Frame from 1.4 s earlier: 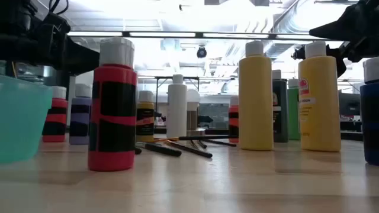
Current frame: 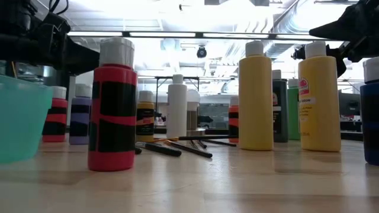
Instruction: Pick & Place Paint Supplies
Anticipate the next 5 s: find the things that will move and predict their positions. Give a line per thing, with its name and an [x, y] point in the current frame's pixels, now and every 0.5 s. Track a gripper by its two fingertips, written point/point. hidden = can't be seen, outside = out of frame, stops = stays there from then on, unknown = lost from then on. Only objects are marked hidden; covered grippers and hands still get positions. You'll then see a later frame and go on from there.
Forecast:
robot's left gripper: [106, 70]/[102, 62] [107, 66]/[102, 55] [103, 29]/[92, 10] [108, 25]/[95, 3] [103, 43]/[91, 25] [84, 57]/[72, 37] [74, 67]/[54, 55] [72, 87]/[53, 77] [69, 95]/[47, 87] [71, 97]/[50, 91] [65, 95]/[54, 92]

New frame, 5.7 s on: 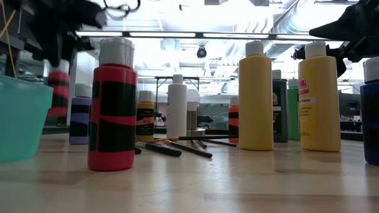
coral red paint bottle with black tape: [59, 88] [8, 28] hidden hidden hidden hidden hidden hidden hidden hidden hidden
teal plastic bin: [20, 118] [20, 118] [20, 118] [20, 118] [19, 118] [19, 118] [15, 118] [8, 118] stops
robot's left gripper: [61, 64]/[52, 58] [2, 5]/outside outside outside outside outside outside outside outside outside outside

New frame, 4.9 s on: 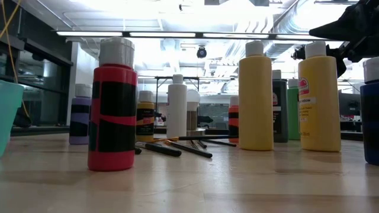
purple paint bottle with black tape: [81, 115] [81, 115] [81, 115] [81, 115] [81, 115] [81, 115] [81, 115] [80, 111] [73, 89] [66, 68] hidden
robot's left gripper: outside outside outside [40, 15]/[26, 2] [66, 71]/[63, 71] [77, 64]/[78, 59] [85, 81]/[87, 77] [84, 91]/[84, 89] [84, 96]/[84, 96] [79, 70]/[76, 67] outside

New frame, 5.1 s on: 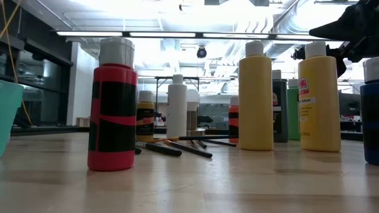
robot's left gripper: outside outside outside outside outside outside outside [18, 4]/outside [112, 68]/[117, 61] [148, 86]/[158, 84] [146, 100]/[156, 100]

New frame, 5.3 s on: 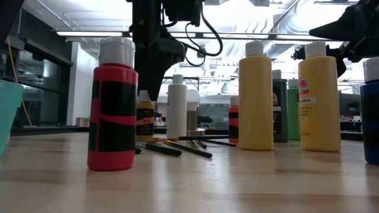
robot's left gripper: [142, 101]/[152, 100] [141, 100]/[146, 100] [135, 73]/[136, 70] outside outside outside stops

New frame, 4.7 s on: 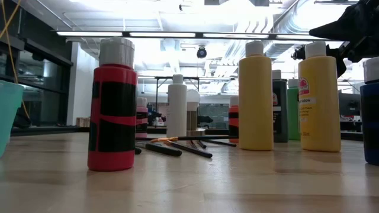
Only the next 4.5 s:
red paint bottle with black tape: [114, 105] [114, 105] [114, 105] [114, 105] [114, 105] [114, 105] [116, 105] [88, 66] [53, 18] hidden
robot's left gripper: outside outside outside [148, 14]/outside [137, 48]/[87, 25] [142, 68]/[93, 53] [135, 68]/[106, 59] [133, 40]/[111, 26] outside outside

